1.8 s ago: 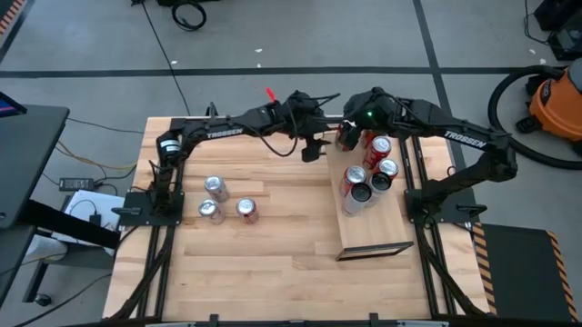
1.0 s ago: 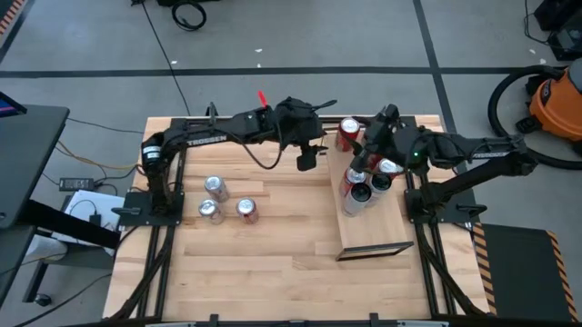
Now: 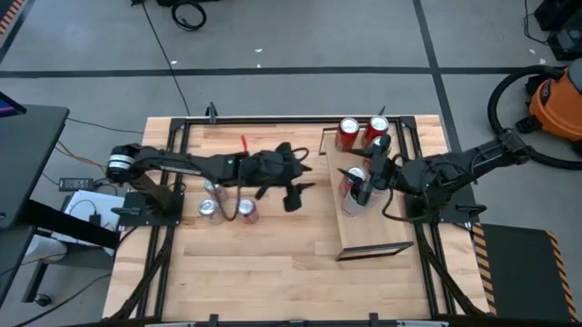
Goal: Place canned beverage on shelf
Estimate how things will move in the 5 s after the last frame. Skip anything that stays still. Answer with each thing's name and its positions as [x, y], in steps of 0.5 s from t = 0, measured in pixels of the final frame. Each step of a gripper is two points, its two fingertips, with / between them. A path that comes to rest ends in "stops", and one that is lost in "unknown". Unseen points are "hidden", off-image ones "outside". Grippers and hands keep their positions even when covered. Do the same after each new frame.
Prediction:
robot's left gripper: [313, 168]/[316, 182] [293, 171]/[299, 183] [294, 172]/[300, 183] [300, 154]/[305, 166] [303, 137]/[308, 145] [305, 137]/[307, 139] [291, 126]/[294, 130] [288, 136]/[291, 140] stops
robot's right gripper: [338, 168]/[346, 150] [337, 184]/[342, 164] [341, 190]/[344, 170] [337, 168]/[341, 148] [346, 115]/[350, 99] [357, 144]/[358, 130] [372, 192]/[374, 171] [372, 193]/[373, 169] [374, 192]/[374, 167] [380, 194]/[380, 170] [379, 194]/[380, 170]

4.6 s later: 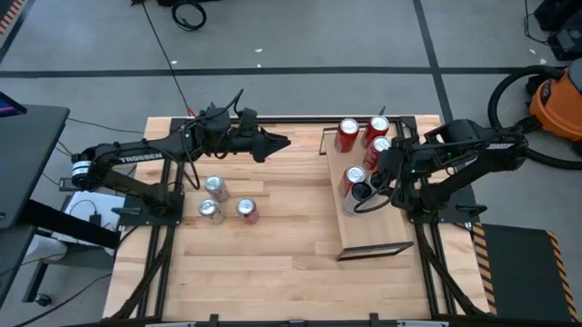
silver can with black lid: [376, 190] hidden hidden hidden hidden hidden [380, 189] [384, 189] [388, 191] stops
robot's right gripper: [379, 195]/[380, 171] [378, 193]/[379, 170] [374, 198]/[375, 174] [374, 198]/[375, 174] [374, 194]/[374, 172] [378, 197]/[373, 177] [383, 198]/[372, 180] [395, 198]/[384, 180] [401, 198]/[389, 179] stops

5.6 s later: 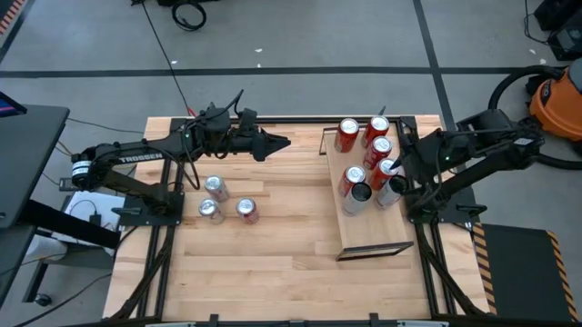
silver can with silver lid: [216, 189] [216, 189] [216, 189] [216, 189] [216, 189] [216, 189] [216, 189] [217, 189] [218, 189] [220, 188] [230, 186]
robot's left gripper: [288, 139]/[291, 142] [288, 140]/[291, 143] [293, 144]/[293, 152] [293, 143]/[293, 149] [260, 160]/[263, 167] [237, 184]/[246, 193] [213, 172]/[224, 177] [205, 175]/[222, 182] [207, 180]/[224, 185] [209, 182]/[226, 188] [220, 173]/[234, 180]
robot's right gripper: [401, 196]/[391, 171] [404, 193]/[400, 171] [371, 173]/[373, 153] [352, 150]/[355, 135] [335, 144]/[341, 129] [332, 133]/[339, 117] [331, 139]/[336, 122] stops

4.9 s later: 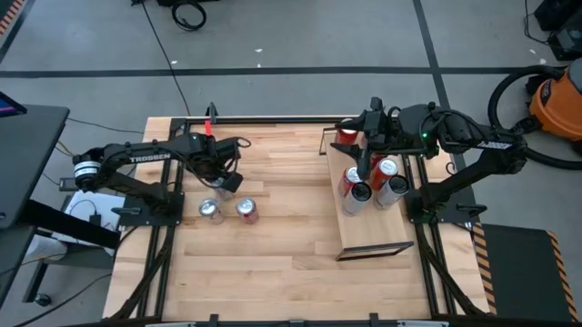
silver can with silver lid: [222, 188] [262, 178] [293, 191] [295, 228] [291, 243] [290, 245] [289, 246] [288, 247] [288, 247] [288, 247] hidden
robot's left gripper: [214, 179]/[229, 186] [250, 160]/[263, 169] [286, 177]/[295, 192] [290, 216]/[300, 232] [287, 233]/[295, 250] [286, 231]/[297, 251] [290, 222]/[300, 244] [281, 203]/[287, 226] [266, 193]/[269, 218] [251, 184]/[253, 210] [245, 176]/[249, 202]
robot's right gripper: [330, 144]/[335, 126] [332, 145]/[337, 128] [346, 146]/[350, 129] [350, 161]/[350, 142] [348, 168]/[347, 149] [349, 173]/[348, 155] [350, 181]/[347, 162] [343, 207]/[339, 189] [314, 229]/[315, 212] [296, 242]/[298, 224] [291, 266]/[289, 249]

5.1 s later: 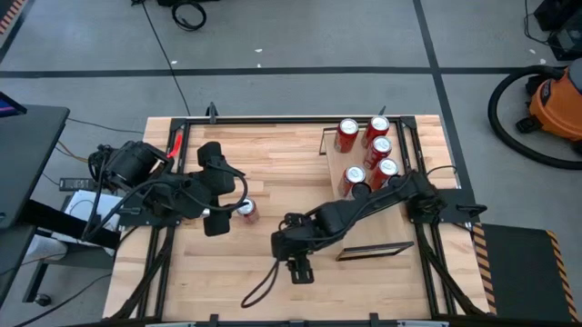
robot's right gripper: [288, 266]/[286, 249] [285, 256]/[285, 240] [296, 272]/[294, 250] [299, 276]/[294, 252] [297, 274]/[297, 250] [283, 277]/[280, 254] [279, 262]/[277, 238] [285, 258]/[283, 234] [288, 256]/[286, 234] [292, 253]/[290, 232] [308, 250]/[306, 227]

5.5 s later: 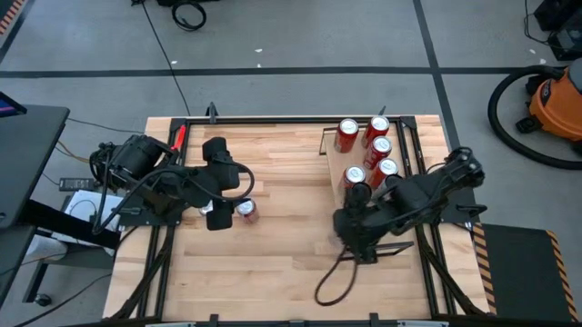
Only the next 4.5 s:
silver can with silver lid: [342, 235] [360, 228] [379, 228] [393, 227] stops
robot's left gripper: [249, 172]/[251, 198] [250, 169]/[253, 195] [251, 163]/[255, 189] [252, 153]/[257, 178] [252, 153]/[257, 178] [252, 154]/[257, 178] [252, 158]/[257, 182] [254, 185]/[258, 207] [242, 183]/[254, 197] [229, 192]/[242, 204]
robot's right gripper: [343, 242]/[341, 217] [362, 238]/[360, 212] [388, 234]/[387, 210] [395, 234]/[395, 211] [392, 234]/[394, 209] [389, 231]/[392, 206] [382, 219]/[386, 193] [355, 202]/[357, 177] [342, 188]/[345, 162] [336, 177]/[340, 150]

